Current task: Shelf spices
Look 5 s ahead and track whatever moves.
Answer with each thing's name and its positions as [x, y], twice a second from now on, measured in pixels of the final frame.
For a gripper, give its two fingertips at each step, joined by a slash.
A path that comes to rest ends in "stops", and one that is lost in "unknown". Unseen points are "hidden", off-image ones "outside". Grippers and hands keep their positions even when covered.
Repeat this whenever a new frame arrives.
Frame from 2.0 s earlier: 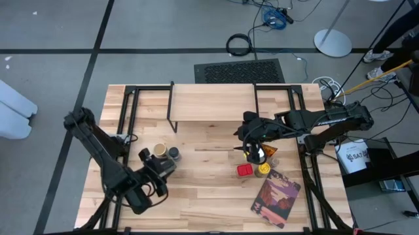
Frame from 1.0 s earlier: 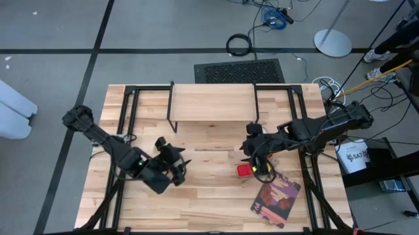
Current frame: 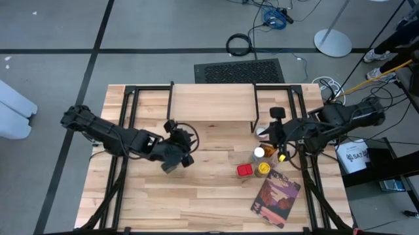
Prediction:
robot's left gripper: [194, 134]/[197, 139] [199, 127]/[200, 129] [200, 127]/[200, 128] [201, 139]/[201, 142] [204, 141]/[204, 144] [207, 144]/[207, 147] [207, 140]/[208, 143] [206, 142]/[206, 145] [206, 142]/[207, 144] [207, 141]/[207, 144] [208, 134]/[209, 137]
robot's right gripper: [260, 140]/[259, 135] [262, 132]/[262, 130] [265, 133]/[265, 131] [268, 141]/[268, 138] [265, 150]/[266, 142] [272, 148]/[273, 139] [278, 144]/[279, 136] [282, 140]/[284, 131] [287, 136]/[288, 129] [289, 137]/[291, 130] [286, 135]/[287, 129]

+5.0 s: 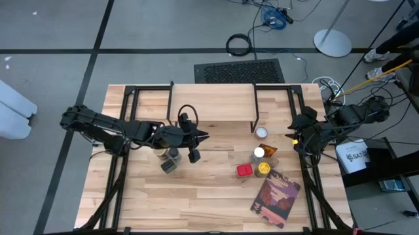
robot's left gripper: [209, 134]/[210, 137] [212, 135]/[213, 138] [216, 138]/[216, 141] [216, 141]/[217, 144] [215, 143]/[216, 146] [215, 147]/[215, 150] [208, 152]/[209, 155] [198, 160]/[199, 163] stops
robot's right gripper: [286, 135]/[287, 129] [284, 133]/[286, 126] [285, 135]/[286, 128] [282, 144]/[284, 135] [276, 152]/[278, 140] [273, 150]/[275, 139] [272, 150]/[274, 139] [275, 155]/[276, 144] [282, 165]/[284, 155] [277, 171]/[281, 159] [274, 168]/[278, 157]

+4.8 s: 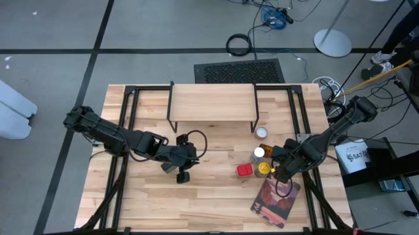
robot's right gripper: [275, 169]/[279, 157] [272, 169]/[277, 157] [273, 169]/[277, 157] [273, 169]/[277, 157] [272, 167]/[276, 158] [270, 167]/[275, 158] [270, 168]/[275, 160] [271, 168]/[274, 162] [272, 170]/[276, 163] [276, 172]/[280, 166] [277, 176]/[280, 169]

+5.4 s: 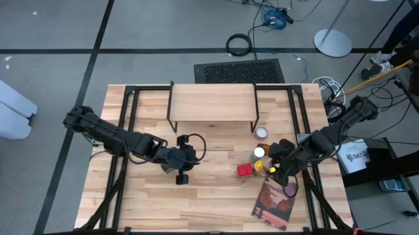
small clear shaker of pink salt: [268, 166] [238, 168] hidden hidden hidden hidden hidden hidden hidden [218, 174] [218, 174]
robot's left gripper: [199, 161]/[200, 164] [196, 153]/[196, 156] [188, 153]/[189, 156] [185, 155]/[186, 158] [185, 155]/[186, 158] [185, 155]/[186, 158] [185, 155]/[186, 158] [186, 156]/[187, 159] [186, 156]/[187, 160] [186, 152]/[188, 160] [197, 163]/[197, 172]
robot's right gripper: [267, 172]/[269, 164] [240, 172]/[241, 163] [220, 172]/[221, 163] [217, 173]/[218, 165] [216, 177]/[217, 169] [216, 177]/[217, 169] [218, 178]/[218, 169] [217, 179]/[217, 168] [222, 173]/[222, 160] [236, 172]/[235, 158] [256, 165]/[257, 150]

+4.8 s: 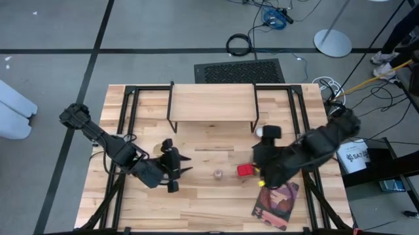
robot's left gripper: [192, 159]/[193, 168] [207, 162]/[206, 172] [217, 171]/[216, 180] [218, 168]/[217, 177] [219, 168]/[217, 182] [220, 168]/[218, 181] [220, 169]/[218, 181] [220, 171]/[219, 179] [216, 172]/[214, 180] [211, 170]/[208, 178] [207, 169]/[204, 177]

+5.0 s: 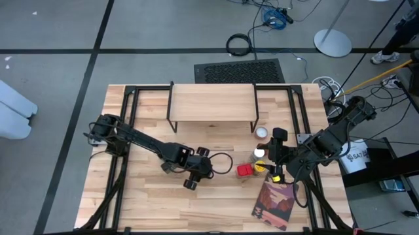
robot's left gripper: [207, 169]/[204, 177] [204, 169]/[201, 177] [202, 165]/[199, 175] [203, 164]/[200, 176] [202, 156]/[200, 169] [199, 157]/[197, 167] [196, 160]/[195, 168] [196, 157]/[195, 166] stops
robot's right gripper: [257, 163]/[258, 149] [257, 163]/[258, 149] [257, 164]/[257, 149] [257, 164]/[257, 149] [258, 165]/[258, 151] [241, 174]/[239, 160] [242, 174]/[239, 159] [249, 181]/[246, 166] [246, 177]/[243, 162] [246, 179]/[243, 165] [246, 178]/[243, 166]

